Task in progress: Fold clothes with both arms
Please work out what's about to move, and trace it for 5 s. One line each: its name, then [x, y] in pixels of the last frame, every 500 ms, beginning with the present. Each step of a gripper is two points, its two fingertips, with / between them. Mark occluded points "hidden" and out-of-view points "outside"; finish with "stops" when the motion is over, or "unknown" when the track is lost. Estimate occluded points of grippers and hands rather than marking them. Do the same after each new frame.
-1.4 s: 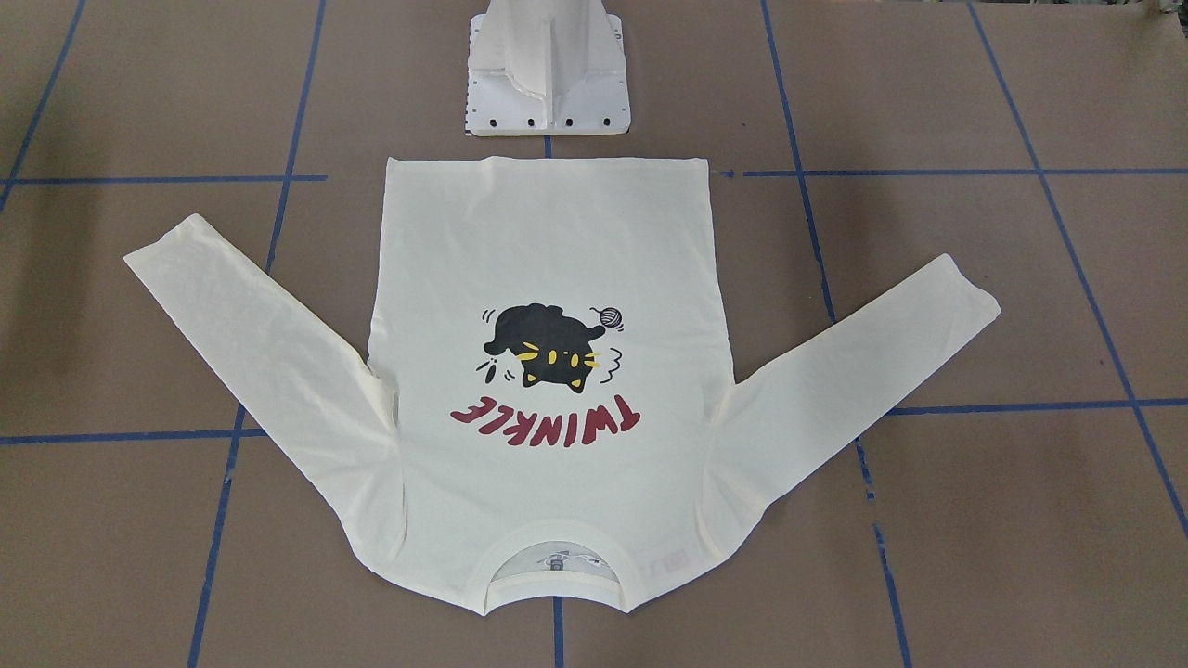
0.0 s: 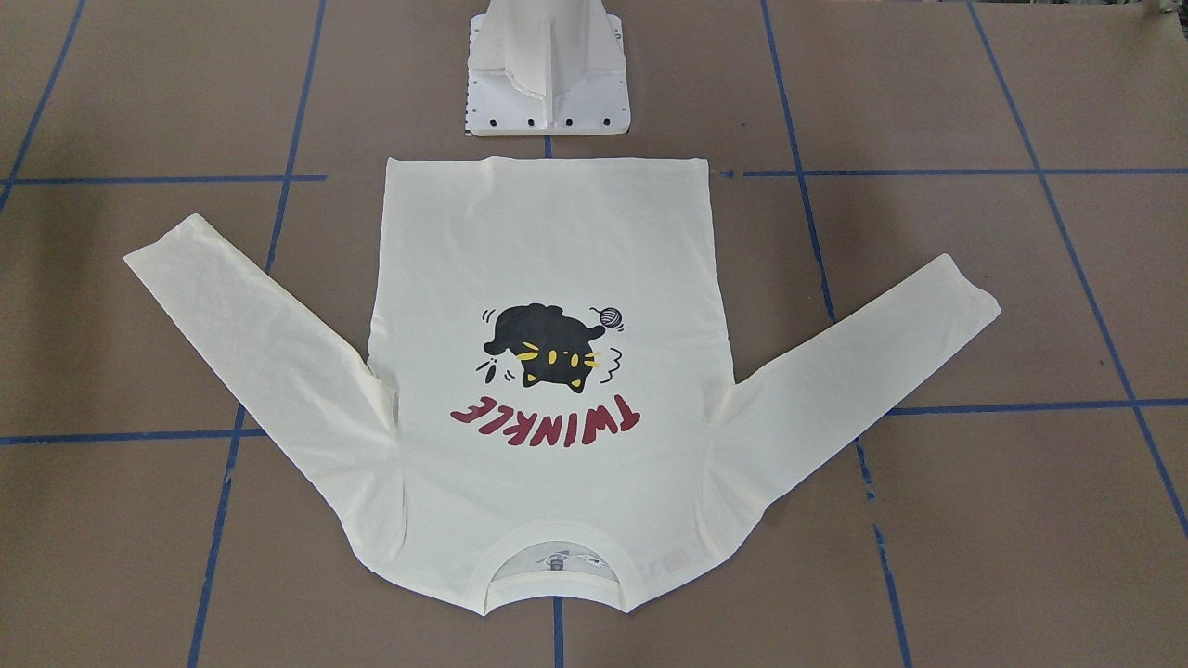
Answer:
robot's right gripper: outside outside [95, 233]/[28, 245] [150, 246]/[104, 252] [137, 258]/[97, 263] [142, 257]/[103, 262] [152, 255]/[114, 260] [151, 261]/[132, 263] [146, 263]/[145, 263] [157, 252]/[156, 253] [211, 259]/[210, 259]

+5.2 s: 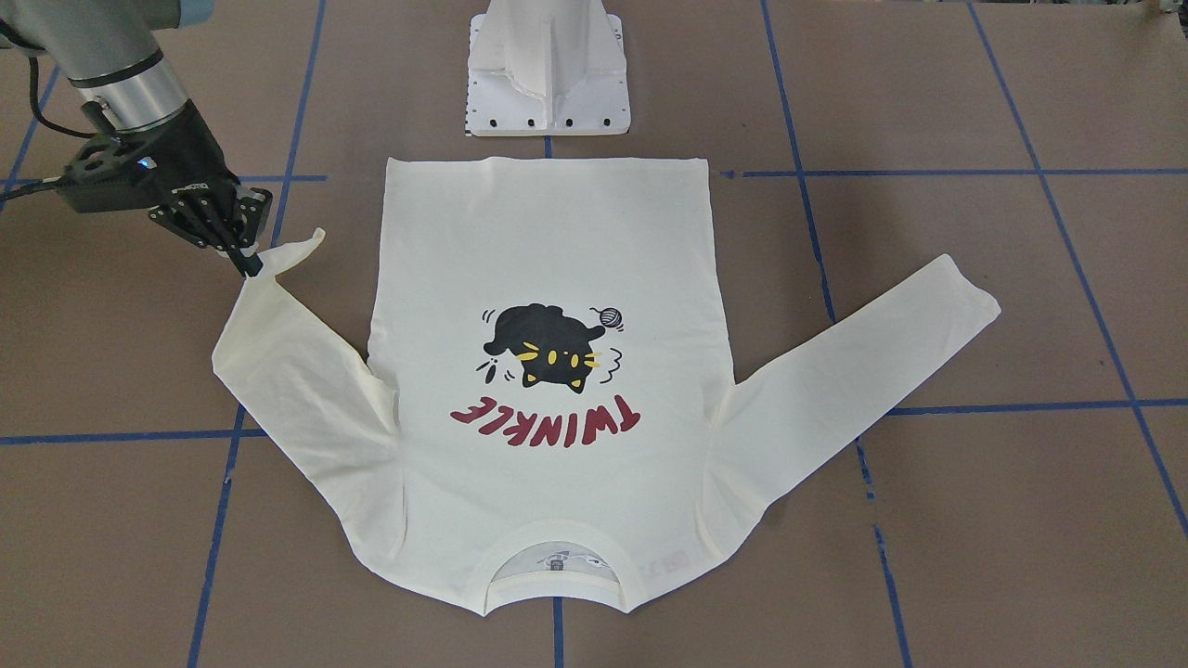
cream long-sleeve cat shirt: [564, 384] [576, 383] [587, 382] stops
robot's left gripper: outside outside outside outside outside outside outside/[1126, 265] [1081, 253]/[1012, 224] [1019, 247]/[955, 225] [990, 260]/[935, 244] [974, 262]/[927, 248]
robot's right gripper: [260, 273]/[259, 273] [399, 291]/[398, 291] [595, 348]/[594, 348] [703, 388]/[702, 388] [773, 373]/[733, 372] [783, 383]/[699, 380] [636, 387]/[549, 390] [365, 352]/[273, 369] [150, 288]/[54, 316] [40, 241]/outside [32, 237]/outside

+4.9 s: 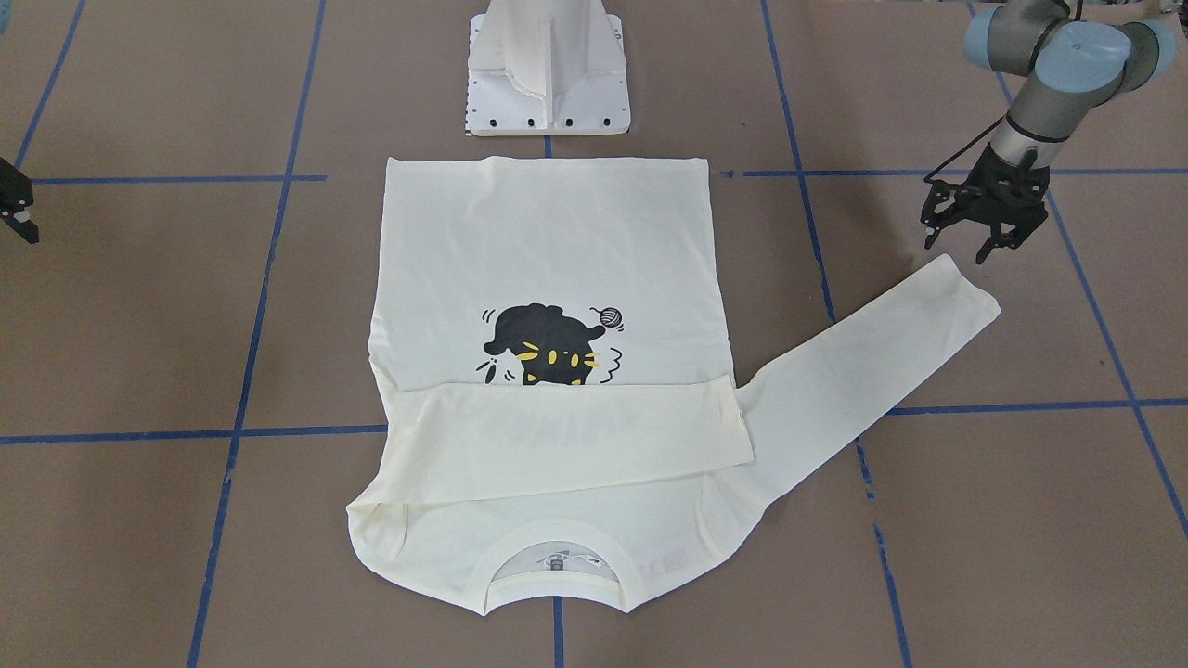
cream long-sleeve cat shirt: [592, 382] [592, 382] [592, 382] [591, 383] [590, 384] [589, 386] [575, 387] [563, 387] [556, 386] stops
robot's left gripper: [975, 262]/[928, 248] [962, 269]/[922, 256] [951, 271]/[925, 263] [961, 285]/[943, 279] [960, 287]/[958, 286] [955, 321]/[953, 321] [899, 385]/[896, 384] [749, 400]/[745, 399] [548, 412]/[545, 412] [488, 393]/[486, 393] [439, 373]/[424, 370]
robot's right gripper: [33, 237]/outside [25, 237]/outside [24, 236]/outside [24, 237]/outside [24, 237]/outside [15, 235]/outside outside outside outside stops

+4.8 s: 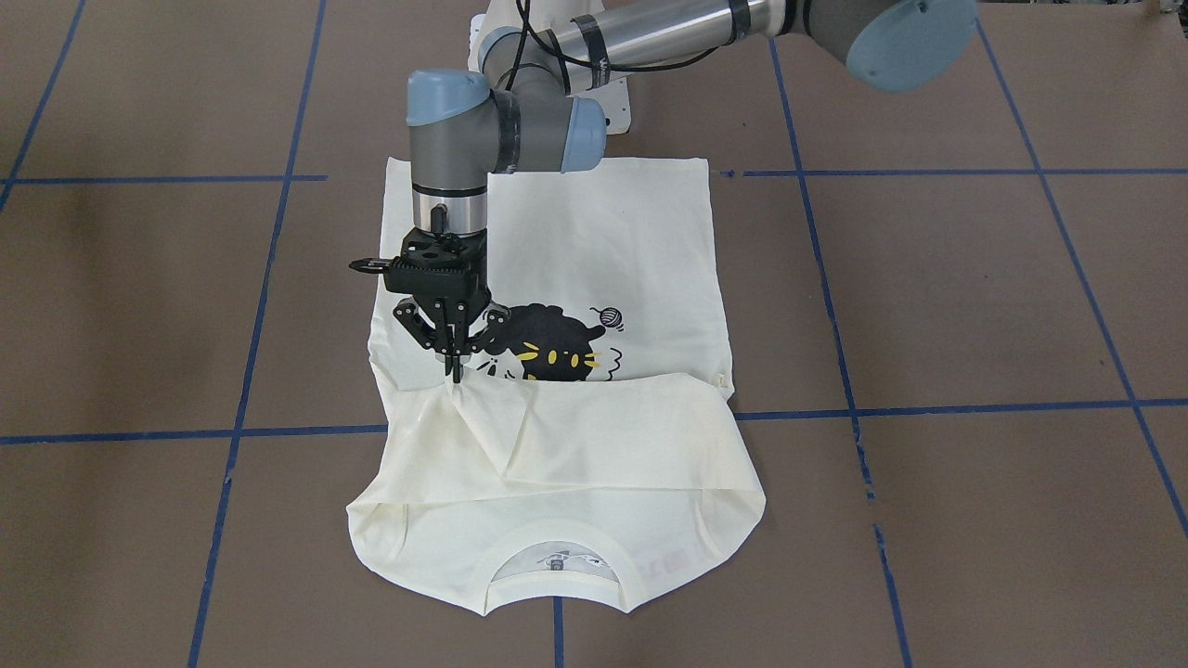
robot's left gripper: [457, 381]/[454, 381] [443, 374]/[393, 364] [591, 419]/[518, 392] [827, 459]/[749, 419] [949, 465]/[865, 418] stops
robot's right gripper: outside outside [30, 272]/outside [280, 297]/[188, 323] [443, 353]/[369, 366] [528, 410]/[473, 417] [526, 410]/[490, 415] [513, 411]/[486, 416] [476, 423]/[475, 423] [408, 450]/[407, 450] [388, 462]/[388, 462]

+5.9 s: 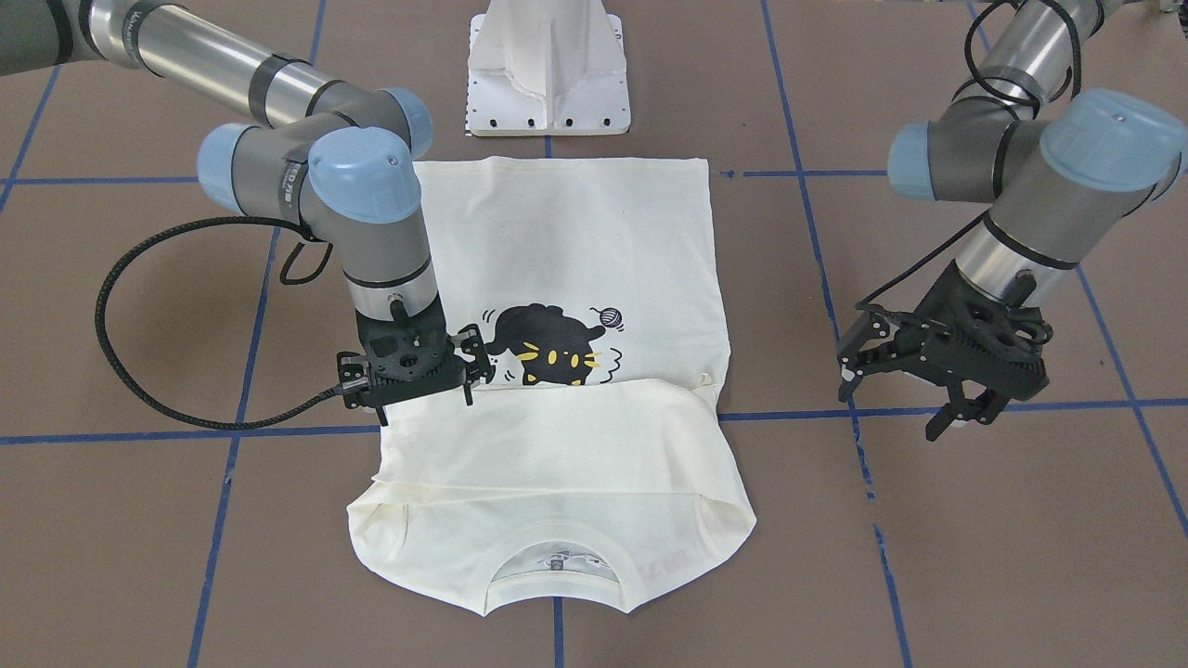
robot's left gripper: [925, 436]/[845, 399] [870, 329]/[801, 302] [803, 229]/[747, 214] [742, 183]/[710, 182] [729, 169]/[700, 170] [711, 168]/[690, 169] stops
robot's right gripper: [464, 402]/[388, 421] [465, 276]/[396, 284] [460, 168]/[404, 170] [437, 150]/[384, 150] stops

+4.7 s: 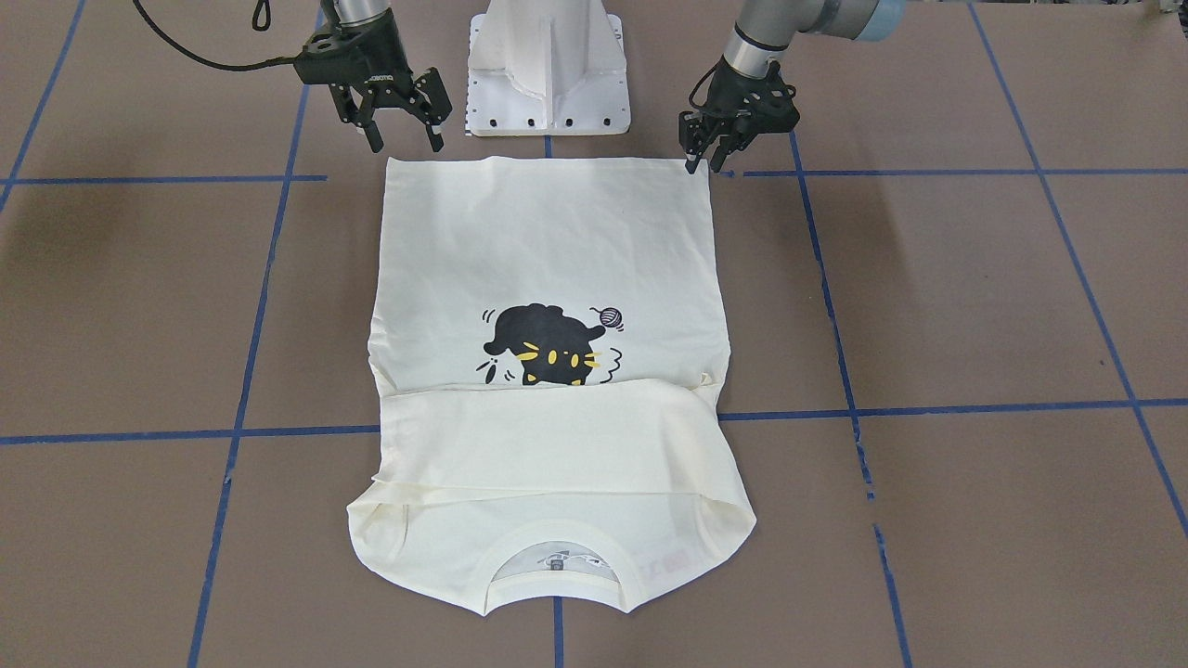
robot's left gripper: [712, 172]/[689, 173] [711, 171]/[688, 172] [703, 169]/[688, 169] [693, 167]/[691, 167] [686, 163]/[685, 163] stops
robot's right gripper: [438, 152]/[383, 152] [438, 152]/[383, 152] [438, 152]/[383, 153] [439, 152]/[383, 152] [433, 161]/[390, 157] [420, 177]/[388, 172] [412, 177]/[380, 172] [410, 174]/[385, 170] [408, 171]/[389, 168] [400, 173]/[379, 169] [394, 171]/[387, 170]

